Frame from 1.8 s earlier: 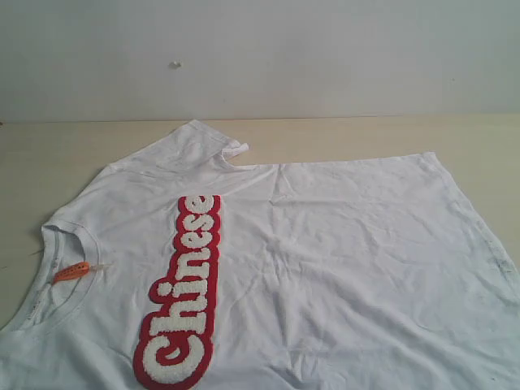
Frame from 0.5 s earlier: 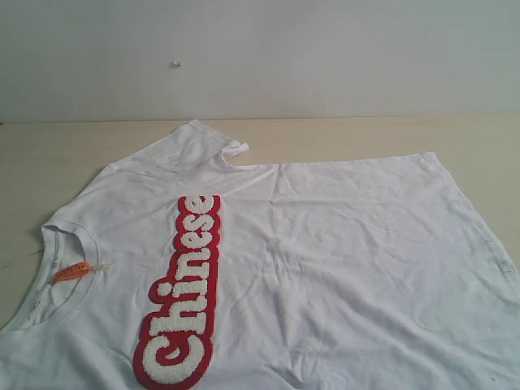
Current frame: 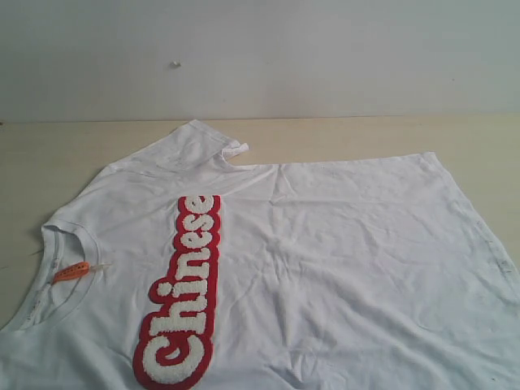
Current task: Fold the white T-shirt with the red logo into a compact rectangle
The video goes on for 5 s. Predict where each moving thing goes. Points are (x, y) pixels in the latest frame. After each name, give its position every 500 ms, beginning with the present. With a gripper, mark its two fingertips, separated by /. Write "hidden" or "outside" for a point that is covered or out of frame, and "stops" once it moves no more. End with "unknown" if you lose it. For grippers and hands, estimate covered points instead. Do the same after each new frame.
robot's left gripper: outside (6, 139)/(7, 139) (136, 79)/(136, 79) (62, 132)/(62, 132) (76, 233)/(76, 233) (78, 206)/(77, 263) (62, 216)/(36, 276) (53, 234)/(25, 296) (58, 248)/(28, 308) (60, 247)/(33, 307) (61, 245)/(34, 306)
robot's right gripper: outside (517, 107)/(518, 107) (490, 109)/(490, 109) (495, 108)/(495, 108) outside outside (504, 260)/(491, 203) (494, 276)/(475, 225) (504, 270)/(483, 219) (506, 258)/(489, 210) (497, 244)/(484, 185)

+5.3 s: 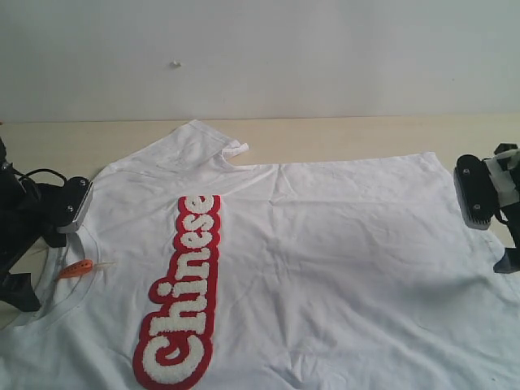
robot's right gripper: (500, 267)/(482, 199) (508, 279)/(485, 214) (510, 283)/(484, 219) (509, 288)/(480, 228) (509, 291)/(477, 232) (511, 300)/(479, 242) (510, 300)/(478, 242) (509, 300)/(477, 242) (495, 300)/(478, 243) (495, 292)/(482, 250) (493, 280)/(487, 262)

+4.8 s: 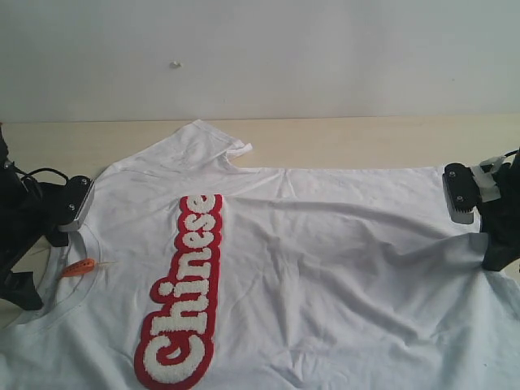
white T-shirt with red logo: (268, 280) (269, 280) (269, 280) (269, 280) (270, 280) (270, 280) (259, 280) (219, 223) (223, 165) (215, 127) (217, 168)
robot's left gripper: (64, 249)/(37, 308) (65, 248)/(38, 308) (65, 248)/(38, 308) (65, 247)/(39, 307) (56, 274)/(55, 278) (53, 274)/(51, 278) (24, 251)/(22, 255) outside outside outside outside
robot's right gripper: (493, 281)/(487, 260) (492, 272)/(491, 269) (493, 272)/(492, 269) (493, 272)/(492, 269) (492, 272)/(491, 268) (489, 269)/(488, 266) (477, 239)/(477, 236) (490, 127)/(491, 123) (512, 58)/(513, 53) outside outside

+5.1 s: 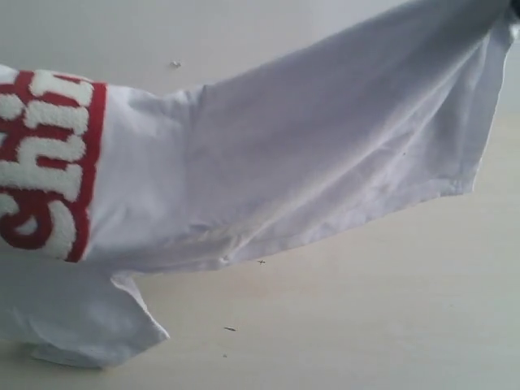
white T-shirt with red logo: (219, 179) (209, 227) (234, 204) (244, 204) (250, 194) (250, 194) (260, 193) (259, 193) (251, 195) (220, 205) (211, 212)
robot's left gripper: outside outside (59, 139)/(60, 142) (57, 95)/(73, 140) (53, 92)/(74, 135) (60, 96)/(82, 139) (94, 100)/(116, 138) (250, 140)/(250, 140) (218, 179)/(218, 179) (205, 180)/(206, 181) (193, 144)/(193, 145)
robot's right gripper: (513, 6)/(516, 3) (460, 148)/(462, 146) (452, 129)/(455, 127) (444, 134)/(472, 101) (439, 77)/(482, 64) (440, 75)/(483, 64) (446, 75)/(486, 80) (442, 85)/(480, 90) (436, 70)/(472, 80) (474, 34)/(502, 55) (417, 129)/(417, 129)

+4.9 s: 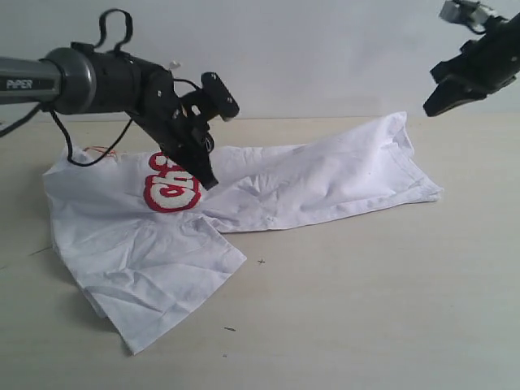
white T-shirt with red logo: (210, 211) (218, 216) (227, 221) (221, 239) (208, 262) (208, 262) (209, 260) (214, 259) (221, 258) (233, 257) (221, 254)
robot's left gripper: (196, 156)/(196, 156) (178, 164)/(178, 164) (133, 235)/(133, 235) (93, 270)/(94, 271) (71, 290)/(71, 291) (99, 200)/(99, 200) (102, 223)/(103, 223) (94, 236)/(94, 237) (96, 230)/(96, 231) (115, 234)/(115, 235) (84, 232)/(85, 232)
robot's right gripper: (429, 115)/(430, 115) (416, 197)/(416, 197) (428, 217)/(428, 217) (444, 263)/(445, 263) (457, 226)/(457, 226) (429, 183)/(429, 183) (415, 174)/(416, 174) (429, 144)/(429, 144) (426, 209)/(427, 209) (432, 205)/(432, 205) (440, 216)/(440, 216)

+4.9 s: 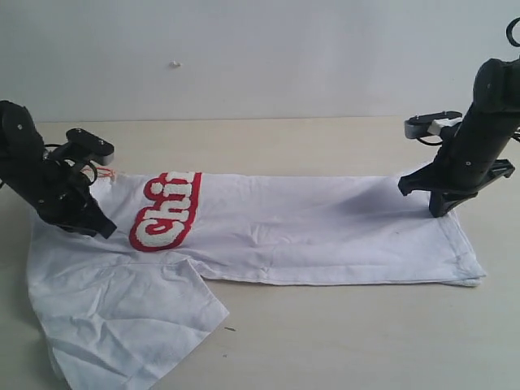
white T-shirt with red logo: (222, 254) (218, 254) (211, 256) (211, 256) (214, 257) (214, 257) (214, 257) (217, 253) (221, 248) stops
robot's left gripper: (94, 233)/(94, 233) (71, 228)/(71, 228) (88, 169)/(89, 169) (92, 204)/(92, 204) (123, 227)/(124, 228) (152, 286)/(157, 310) (134, 353)/outside (123, 351)/(124, 355) (133, 209)/(133, 213) (144, 170)/(139, 210) (158, 131)/(157, 164)
robot's right gripper: (439, 213)/(439, 213) (455, 216)/(455, 216) (420, 156)/(420, 156) (412, 200)/(413, 200) (419, 203)/(420, 203) (418, 204)/(418, 204) stops

